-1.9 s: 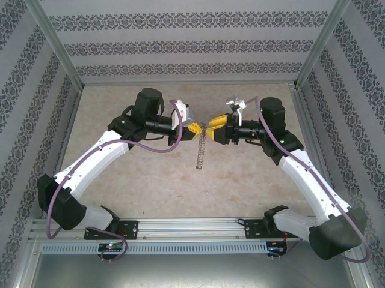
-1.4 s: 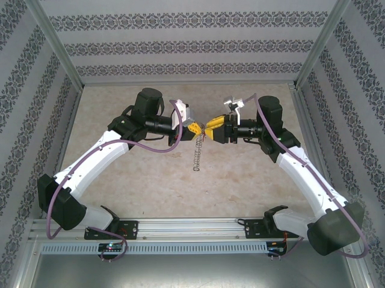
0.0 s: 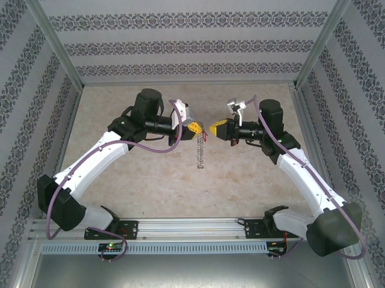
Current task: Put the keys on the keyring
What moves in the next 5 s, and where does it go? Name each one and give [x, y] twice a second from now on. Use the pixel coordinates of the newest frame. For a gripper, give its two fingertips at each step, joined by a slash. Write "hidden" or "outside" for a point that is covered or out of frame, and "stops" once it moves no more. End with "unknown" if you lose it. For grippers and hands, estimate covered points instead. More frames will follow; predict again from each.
key with red tag: [205, 135] [205, 134] [205, 135] [205, 136] [206, 135] [207, 135] [207, 135] [206, 136] [210, 136] stops

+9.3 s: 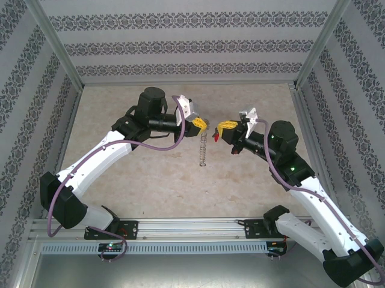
large metal keyring with small rings: [204, 143] [202, 146] [200, 147] [199, 148] [197, 149] [195, 150] [193, 150] [194, 151] [193, 152] [192, 151] [196, 150]
key with red tag: [216, 135] [216, 134] [211, 151] [209, 156] [208, 156] [206, 157] [205, 157] [204, 157] [202, 157] [211, 140] [220, 128]
robot's left gripper: [206, 127]/[206, 127] [204, 131]/[204, 131] [202, 132]/[202, 132] [199, 134]/[199, 134] [198, 135]/[198, 135] [195, 135]/[195, 135] [193, 136]/[193, 136] [193, 136]/[193, 136] [193, 137]/[193, 137] [193, 137]/[193, 137] [198, 137]/[198, 137]
robot's right gripper: [218, 126]/[219, 126] [218, 125]/[218, 125] [210, 147]/[210, 147] [205, 150]/[206, 151] [202, 142]/[208, 143] [201, 151]/[209, 151] [202, 151]/[209, 150] [203, 151]/[208, 151] [206, 150]/[206, 150] [216, 135]/[216, 135] [221, 122]/[221, 122]

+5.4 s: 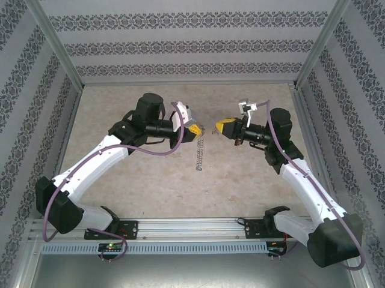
key with red tag: [215, 130] [207, 133] [205, 135] [204, 136] [205, 136] [206, 136] [207, 136] stops
robot's left gripper: [200, 133]/[200, 133] [202, 133]/[202, 133] [202, 133]/[202, 133] [202, 132]/[202, 132] [203, 132]/[203, 132] [204, 130]/[204, 130] [205, 129]/[205, 129] stops
robot's right gripper: [216, 125]/[216, 125] [207, 130]/[207, 129] [204, 131]/[204, 130] [204, 129]/[204, 128] [207, 128]/[207, 128] [208, 128]/[208, 128] [209, 128]/[210, 127] [216, 125]/[219, 122] [215, 128]/[216, 124] [214, 130]/[215, 126] [210, 130]/[211, 126]

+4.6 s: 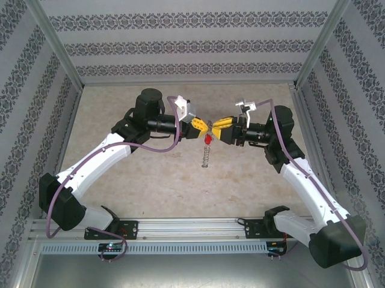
large metal keyring with small rings: [207, 145] [205, 145] [204, 145] [204, 140] [202, 136] [202, 140] [198, 142] [200, 140] [201, 141] [200, 139] [200, 136]
key with red tag: [209, 138] [208, 139] [207, 138] [206, 131] [203, 126] [203, 130] stops
robot's left gripper: [207, 129]/[207, 129] [208, 129]/[208, 129] [208, 129]/[208, 129] [196, 111]/[197, 117] [196, 116]/[196, 123] [196, 118]/[196, 125] [198, 119]/[197, 126] [200, 121]/[199, 126] [201, 124]/[201, 124] [203, 123]/[203, 123] [203, 119]/[203, 119]
robot's right gripper: [212, 130]/[213, 126] [210, 130]/[211, 127] [209, 129]/[209, 128] [210, 119]/[210, 119] [202, 118]/[202, 118] [203, 123]/[203, 123] [202, 123]/[202, 123] [201, 123]/[201, 122] [201, 122]/[201, 122] [211, 122]/[213, 118] [211, 124]/[213, 120]

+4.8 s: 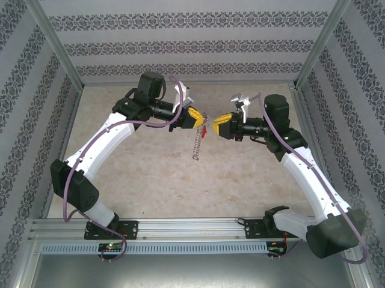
robot's left gripper: [203, 121]/[203, 121] [203, 119]/[203, 119] [203, 119]/[203, 119] [203, 121]/[203, 121] [204, 118]/[204, 118] [204, 117]/[204, 117] [204, 117]/[204, 117] [204, 113]/[204, 116] [195, 107]/[195, 114] [196, 114]/[195, 120] [201, 120]/[200, 126]
robot's right gripper: [212, 126]/[214, 123] [209, 123]/[210, 119] [207, 124]/[207, 124] [203, 128]/[203, 128] [214, 126]/[215, 122] [208, 120]/[209, 115] [206, 119]/[206, 116] [206, 115]/[206, 115] [206, 117]/[206, 116] [204, 124]/[204, 123] [204, 124]/[204, 123]

